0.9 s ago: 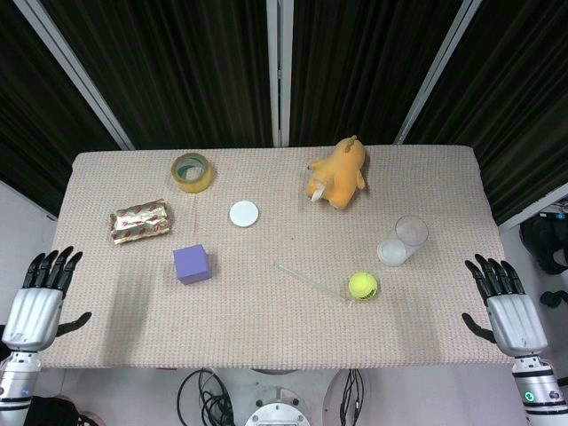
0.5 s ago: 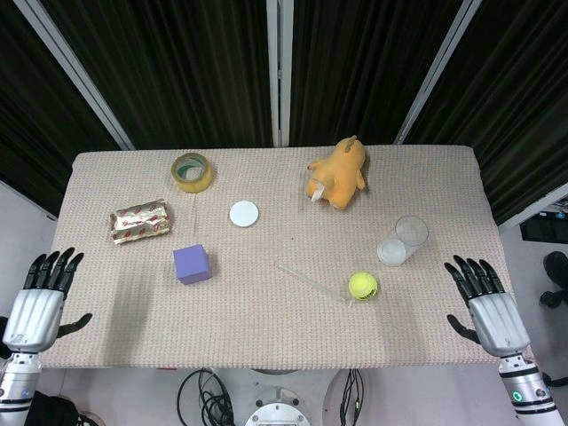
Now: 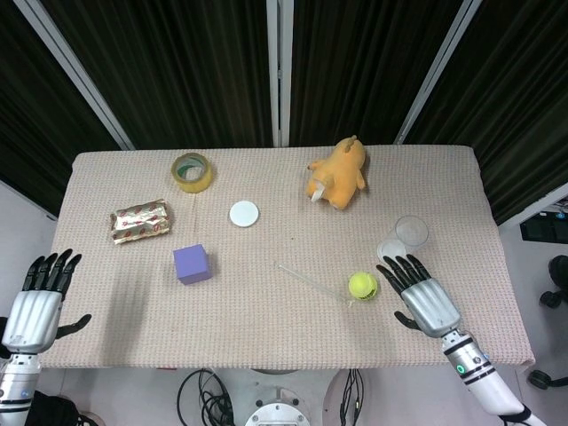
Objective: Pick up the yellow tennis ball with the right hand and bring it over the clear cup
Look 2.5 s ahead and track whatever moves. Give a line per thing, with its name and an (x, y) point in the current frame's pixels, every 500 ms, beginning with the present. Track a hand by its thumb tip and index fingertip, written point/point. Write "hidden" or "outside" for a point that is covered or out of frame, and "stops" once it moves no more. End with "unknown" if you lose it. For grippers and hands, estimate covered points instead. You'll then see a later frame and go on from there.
yellow tennis ball: (363, 286) (363, 286) (363, 287) (362, 276) (408, 229) (418, 223)
left robot hand: (90, 316)/(81, 255) (85, 317)/(75, 256) (83, 318)/(69, 256) (80, 318)/(66, 256) (83, 318)/(73, 257) (85, 319)/(76, 257)
right robot hand: (396, 313)/(377, 266) (369, 304)/(348, 259) (363, 304)/(350, 278) (361, 292)/(349, 267) (402, 246)/(398, 218) (412, 240)/(409, 212)

